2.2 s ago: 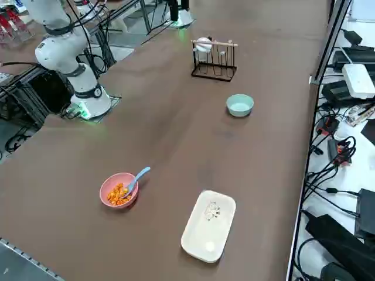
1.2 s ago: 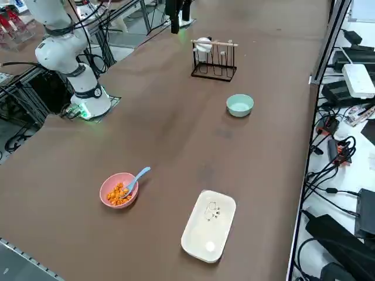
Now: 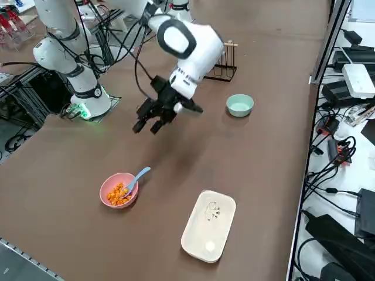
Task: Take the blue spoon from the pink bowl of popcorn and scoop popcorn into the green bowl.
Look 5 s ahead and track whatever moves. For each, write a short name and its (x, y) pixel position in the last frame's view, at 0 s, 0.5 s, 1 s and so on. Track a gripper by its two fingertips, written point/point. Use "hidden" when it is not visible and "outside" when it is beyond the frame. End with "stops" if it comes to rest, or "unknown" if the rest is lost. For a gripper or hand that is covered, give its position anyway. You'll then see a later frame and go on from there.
blue spoon: (135, 182) (135, 182) (135, 182) (135, 182) (135, 182) (135, 182) (135, 182) (135, 181) (136, 176) (137, 171) (143, 160)
spoonful of orange popcorn: (124, 191) (124, 191) (124, 191) (124, 191) (124, 191) (124, 191) (124, 191) (124, 190) (126, 185) (127, 180) (134, 170)
gripper: (135, 130)/(153, 132) (131, 151)/(148, 158) (135, 162)/(149, 169) (137, 165)/(150, 172) (138, 171)/(149, 177) (139, 172)/(147, 176) (139, 172)/(144, 176) (139, 173)/(142, 175) (137, 172)/(139, 174) (137, 165)/(138, 167) (150, 151)/(151, 153)

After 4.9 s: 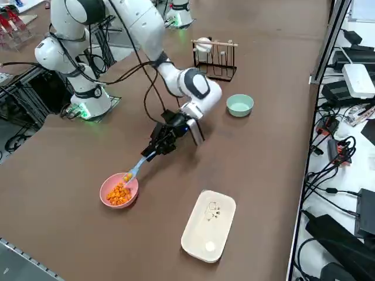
blue spoon: (137, 167) (161, 139) (184, 110) (201, 91) (211, 83) (220, 75) (228, 73) (234, 74) (241, 75) (243, 77) (244, 73)
spoonful of orange popcorn: (128, 177) (152, 149) (177, 121) (194, 102) (205, 94) (215, 86) (224, 85) (232, 86) (240, 87) (237, 100) (235, 104)
gripper: (145, 156)/(146, 158) (168, 131)/(169, 134) (190, 99)/(191, 101) (207, 72)/(208, 75) (214, 64)/(215, 66) (223, 60)/(224, 62) (231, 60)/(232, 62) (236, 61)/(237, 62) (241, 63)/(242, 64) stops

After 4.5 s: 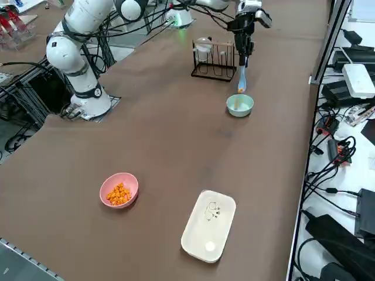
blue spoon: (243, 77) (244, 73) (246, 68) (248, 63) (227, 80) (205, 98) (183, 115) (147, 158) (129, 180) stops
gripper: (243, 66)/(244, 67) (243, 65)/(245, 65) (245, 59)/(247, 59) (247, 56)/(249, 55) (243, 57)/(245, 56) (220, 70)/(222, 69) (184, 109)/(186, 108) (152, 145)/(153, 145) (124, 178)/(126, 178) (131, 170)/(133, 170) (131, 171)/(133, 172)

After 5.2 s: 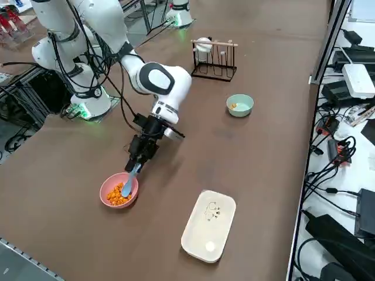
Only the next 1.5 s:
gripper: (128, 171)/(136, 172) (131, 153)/(147, 153) (147, 120)/(167, 114) (167, 76)/(186, 64)

